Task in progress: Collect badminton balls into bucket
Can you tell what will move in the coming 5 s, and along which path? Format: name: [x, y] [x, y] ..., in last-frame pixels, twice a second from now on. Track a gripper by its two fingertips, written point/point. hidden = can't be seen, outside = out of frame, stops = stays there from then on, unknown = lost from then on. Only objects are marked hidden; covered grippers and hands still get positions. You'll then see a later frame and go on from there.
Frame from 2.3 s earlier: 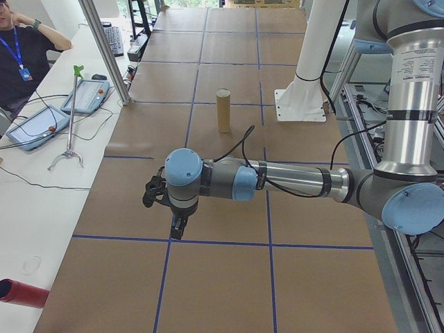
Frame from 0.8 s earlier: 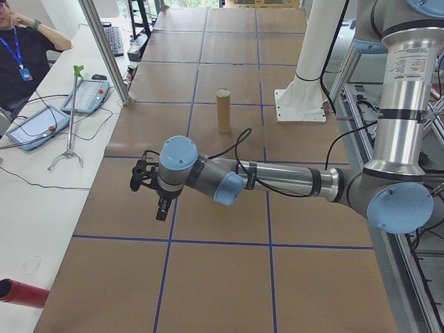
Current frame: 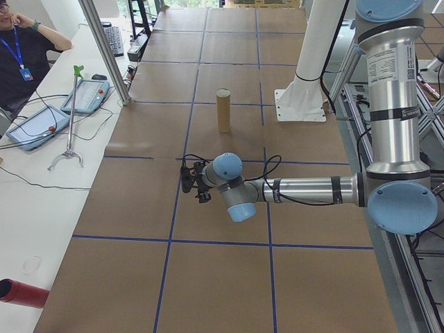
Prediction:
white badminton shuttlecock: hidden hidden [210, 178] [210, 178] [215, 173] [222, 165] [227, 157] [227, 148] [228, 138] [227, 125] [222, 98]
black robot gripper: [201, 203]/[207, 200] [207, 190]/[212, 187] [210, 181]/[214, 177] [208, 180]/[211, 175] [212, 173]/[215, 170] [220, 164]/[223, 162] [226, 155]/[230, 153] [228, 145]/[231, 143] [229, 135]/[233, 133] [229, 121]/[232, 118] [221, 93]/[224, 91]

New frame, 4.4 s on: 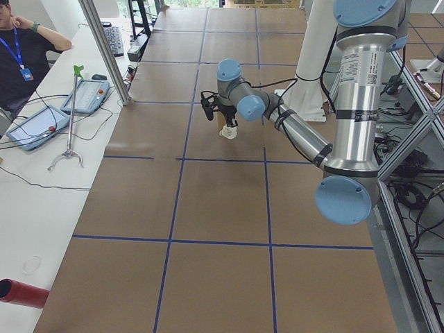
white badminton shuttlecock: [228, 131] [223, 105] [220, 85] [222, 82] [223, 81] [224, 84] [224, 87] [223, 89] stops
black robot gripper: [230, 127]/[234, 125] [223, 100]/[226, 97] [218, 80]/[220, 78] [219, 77]/[222, 75] [221, 76]/[223, 74] [222, 79]/[224, 77] [221, 82]/[224, 79] [221, 83]/[223, 81] [218, 85]/[221, 83] [200, 94]/[202, 92] [183, 122]/[185, 120]

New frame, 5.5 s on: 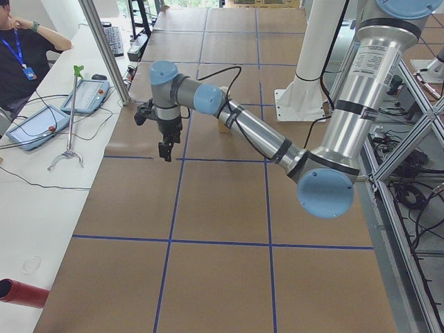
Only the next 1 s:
black robot gripper: [166, 162]/[169, 159] [178, 201]/[181, 198] [190, 240]/[193, 237]

